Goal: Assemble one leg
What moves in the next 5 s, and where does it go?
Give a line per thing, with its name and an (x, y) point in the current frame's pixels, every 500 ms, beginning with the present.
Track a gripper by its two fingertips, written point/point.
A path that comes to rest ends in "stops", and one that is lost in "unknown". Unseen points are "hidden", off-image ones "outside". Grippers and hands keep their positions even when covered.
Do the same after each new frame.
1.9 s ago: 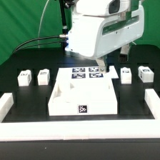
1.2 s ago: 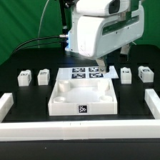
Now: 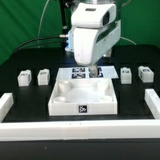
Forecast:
white square tabletop: (83, 97) (83, 97) (83, 97) (83, 97) (83, 97) (83, 97) (84, 97) (84, 97) (85, 98) (92, 100) (98, 102)
gripper: (96, 75)/(105, 65) (91, 74)/(95, 65) (86, 77)/(85, 67) (86, 78)/(86, 68) (86, 87)/(86, 75) (86, 89)/(86, 77) (86, 84)/(86, 82) (86, 84)/(86, 82) (86, 84)/(86, 82) (94, 86)/(94, 85) (101, 87)/(101, 86)

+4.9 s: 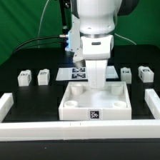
white square tabletop: (96, 102) (109, 104) (117, 107) (117, 108) stops
gripper: (99, 87)/(99, 85) (110, 88)/(109, 87) (116, 91)/(115, 90) (116, 93)/(116, 90) (116, 98)/(115, 86) (117, 96)/(116, 84) (114, 82)/(114, 71) (110, 82)/(118, 72) (107, 79)/(127, 72) (119, 75)/(141, 72) (139, 71)/(159, 68)

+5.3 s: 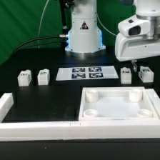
white table leg with tags: (146, 74) (146, 74) (146, 74) (146, 74) (146, 74) (146, 74) (146, 73) (146, 64) (143, 48) (146, 50) (144, 59)
gripper: (140, 71)/outside (137, 69)/(158, 66) (138, 68)/(158, 66) (138, 75)/(158, 72) (137, 77)/(157, 74) (142, 76)/(151, 75) (143, 76)/(152, 75) (142, 65)/(151, 64) (139, 45)/(149, 44) (143, 50)/(153, 49) (141, 55)/(152, 54)

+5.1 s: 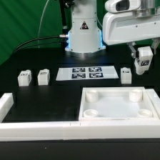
white table leg with tags: (144, 60) (144, 61) (145, 63) (150, 70) (151, 75) (149, 79) (148, 84) (147, 90) (147, 94) (149, 97) (147, 98)
gripper: (140, 56)/(150, 54) (136, 53)/(147, 51) (138, 55)/(150, 53) (146, 65)/(158, 62) (147, 68)/(159, 65) (144, 73)/(156, 70) (140, 86)/(153, 83) (139, 86)/(152, 84) (138, 85)/(151, 82) (142, 90)/(154, 87) (140, 92)/(153, 89)

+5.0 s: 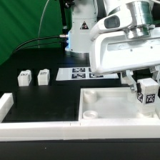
gripper: (140, 92)/(153, 89) (133, 91)/outside (132, 91)/outside (134, 92)/outside (136, 89)/outside (136, 89)/outside (131, 90)/outside (141, 89)/(154, 85) (141, 88)/(155, 85) (142, 86)/(157, 87) (145, 85)/(156, 90)

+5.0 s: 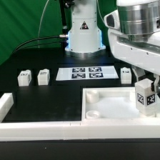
gripper: (145, 85)/(156, 90) (147, 85)/(156, 90) (138, 86)/outside (132, 93)/outside (132, 95)/outside (139, 93)/(154, 90) (139, 93)/(154, 90) (139, 91)/(153, 93) (142, 89)/(151, 95) (144, 89)/(150, 95) (135, 88)/(158, 98)

